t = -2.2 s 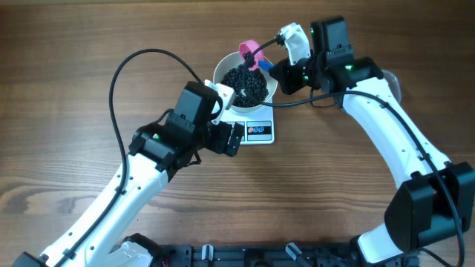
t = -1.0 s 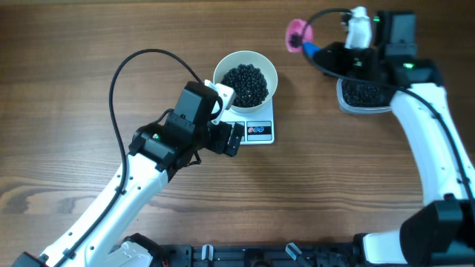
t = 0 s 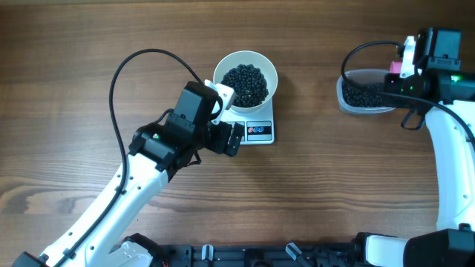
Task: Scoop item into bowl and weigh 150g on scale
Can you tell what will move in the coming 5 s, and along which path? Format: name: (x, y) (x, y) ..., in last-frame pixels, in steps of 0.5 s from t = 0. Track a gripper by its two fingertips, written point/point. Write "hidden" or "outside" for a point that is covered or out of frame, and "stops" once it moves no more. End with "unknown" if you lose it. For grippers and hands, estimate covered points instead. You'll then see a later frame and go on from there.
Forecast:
pink scoop with blue handle: (399, 74) (350, 70) (280, 68) (252, 71) (246, 80) (243, 84) (251, 72) (252, 68) (251, 67) (251, 66) (251, 60)
robot's right gripper: (398, 92)/(400, 92) (338, 35)/(340, 35) (264, 79)/(265, 78) (267, 82)/(268, 81) (264, 88)/(265, 87) (260, 93)/(261, 92) (266, 83)/(267, 82) (267, 79)/(268, 78) (269, 81)/(270, 81) (266, 77)/(267, 76) (266, 73)/(268, 72)

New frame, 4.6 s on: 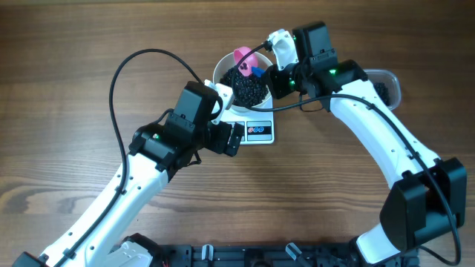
pink scoop with blue handle: (251, 65) (252, 59) (252, 59) (253, 61) (254, 61) (253, 60) (254, 50) (343, 42) (368, 83) (369, 97) (372, 99)
robot's right gripper: (265, 77)/(266, 76) (267, 72)/(268, 71) (267, 72)/(268, 71) (270, 75)/(271, 74) (270, 74)/(271, 73) (269, 74)/(270, 73) (269, 64)/(270, 64) (357, 60)/(358, 61) (377, 93)/(378, 94) (365, 98)/(381, 113) (384, 98)/(411, 126)

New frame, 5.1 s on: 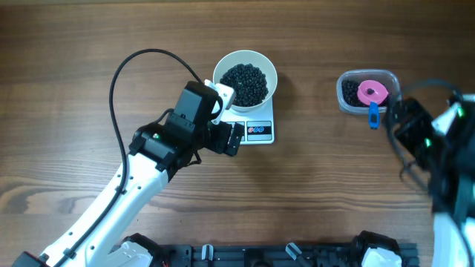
robot's left gripper: (205, 114)/(241, 130) (205, 114)/(241, 130) (205, 115)/(241, 130) (205, 114)/(241, 130) (205, 114)/(241, 130) (205, 114)/(241, 130) (205, 114)/(241, 130) (205, 114)/(241, 130) (205, 114)/(241, 130) (205, 120)/(237, 134) (188, 84)/(229, 96)
robot's right gripper: (390, 106)/(418, 135) (387, 136)/(417, 165) (383, 128)/(422, 142) (371, 128)/(413, 135) (359, 134)/(402, 137) (350, 136)/(393, 135) stops

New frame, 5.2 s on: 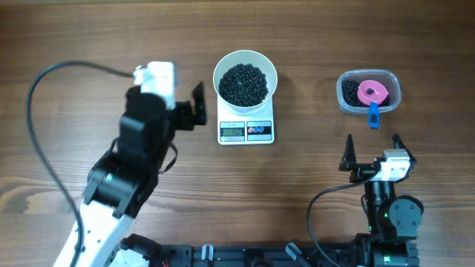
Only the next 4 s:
robot's left gripper: (155, 83)/(200, 85) (119, 123)/(162, 117) (106, 136)/(147, 128) (104, 141)/(144, 133) (119, 144)/(158, 140) stops

